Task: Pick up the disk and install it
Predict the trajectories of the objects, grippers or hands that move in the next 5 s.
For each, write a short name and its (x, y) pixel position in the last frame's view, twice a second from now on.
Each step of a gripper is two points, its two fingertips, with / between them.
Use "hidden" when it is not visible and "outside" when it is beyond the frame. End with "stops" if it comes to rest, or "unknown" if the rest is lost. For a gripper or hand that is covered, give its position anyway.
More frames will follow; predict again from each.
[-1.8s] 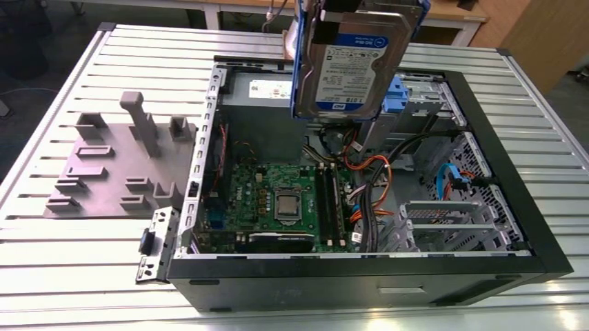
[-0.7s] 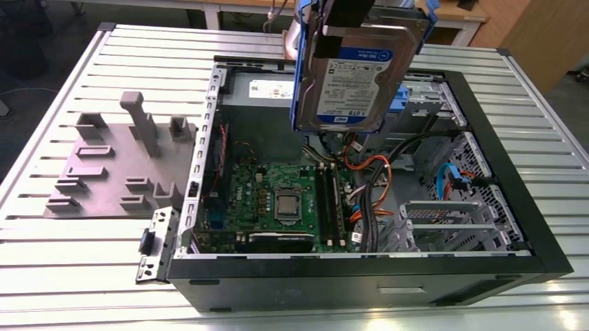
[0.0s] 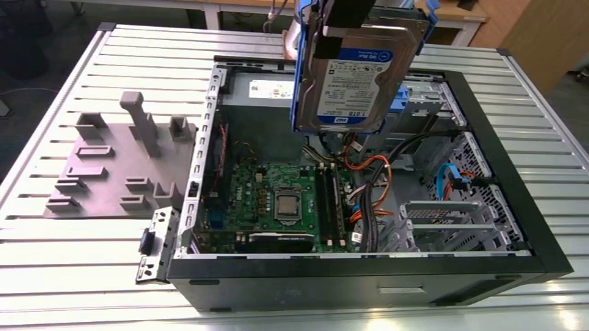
hard disk in blue caddy: (352, 72) (352, 72) (353, 75) (355, 85) (357, 95) (358, 99) (364, 101) (375, 103) (380, 108) (382, 113) (383, 114)
gripper: (322, 39)/(325, 56) (322, 39)/(325, 57) (323, 42)/(326, 59) (323, 51)/(327, 69) (324, 62)/(328, 81) (325, 66)/(328, 86) (333, 68)/(337, 88) (347, 71)/(351, 90) (351, 74)/(355, 94) (352, 80)/(356, 101) (352, 80)/(357, 101)

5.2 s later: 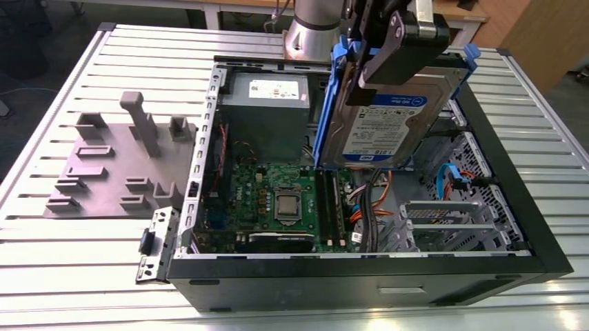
hard disk in blue caddy: (383, 114) (383, 115) (384, 116) (391, 123) (401, 129) (414, 136) (421, 144) (427, 152) (438, 156) (446, 163) (456, 167)
gripper: (352, 80)/(357, 101) (352, 80)/(357, 101) (352, 82)/(357, 103) (357, 89)/(362, 111) (374, 95)/(380, 117) (386, 101)/(393, 124) (390, 112)/(398, 136) (398, 118)/(405, 141) (409, 123)/(417, 147) (418, 130)/(426, 155) (428, 135)/(437, 159)

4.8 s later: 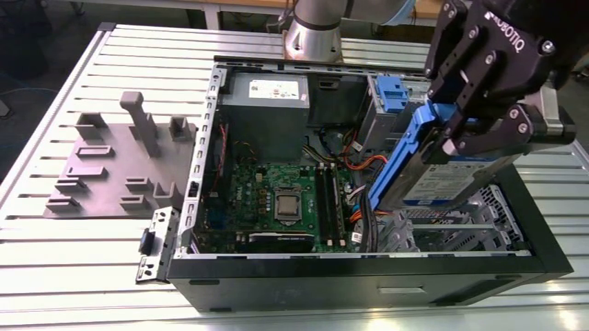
hard disk in blue caddy: (452, 165) (463, 169) (473, 172) (481, 173) (485, 173) (487, 174) (487, 174) (488, 174) (491, 175) stops
gripper: (423, 133)/(432, 157) (436, 137)/(445, 161) (448, 140)/(458, 163) (456, 141)/(466, 164) (461, 141)/(472, 165) (461, 142)/(472, 165) (461, 142)/(472, 165) (463, 142)/(474, 165) (468, 143)/(479, 166) stops

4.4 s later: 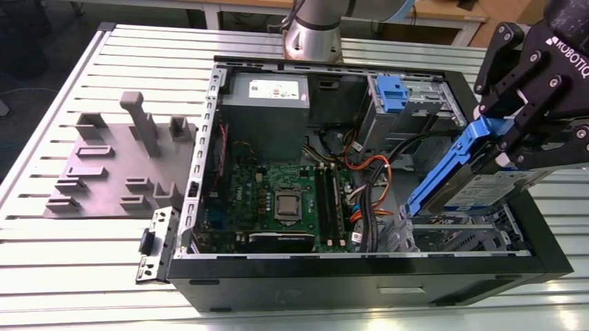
hard disk in blue caddy: (494, 176) (493, 177) (492, 179) (491, 180) (490, 182) (489, 183) (488, 184) (487, 185) (486, 186) (481, 192) (461, 207)
gripper: (469, 144)/(481, 167) (469, 147)/(480, 170) (468, 148)/(479, 171) (467, 150)/(478, 173) (466, 152)/(476, 175) (465, 153)/(475, 176) (464, 155)/(474, 178) (464, 156)/(473, 178) (463, 156)/(473, 178) (463, 156)/(473, 179) (459, 157)/(471, 186)

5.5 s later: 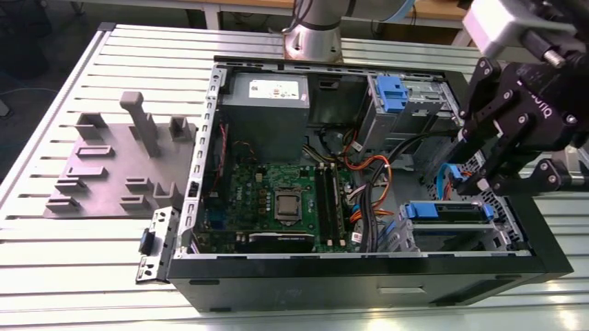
gripper: (455, 162)/(466, 191) (451, 167)/(461, 195) (447, 172)/(457, 199) (444, 182)/(450, 199) (443, 194)/(444, 195) (440, 198)/(440, 199) (439, 199)/(439, 200) (439, 200)/(439, 200) (439, 200)/(439, 200) (442, 200)/(442, 200) (453, 200)/(453, 200)

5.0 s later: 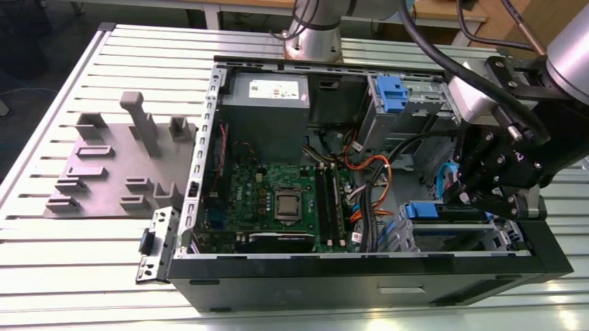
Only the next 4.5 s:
gripper: (453, 200)/(453, 200) (467, 200)/(467, 200) (481, 199)/(481, 200) (488, 199)/(489, 199) (489, 198)/(489, 198) (485, 191)/(485, 191) (484, 183)/(485, 183) (484, 177)/(484, 178) stops

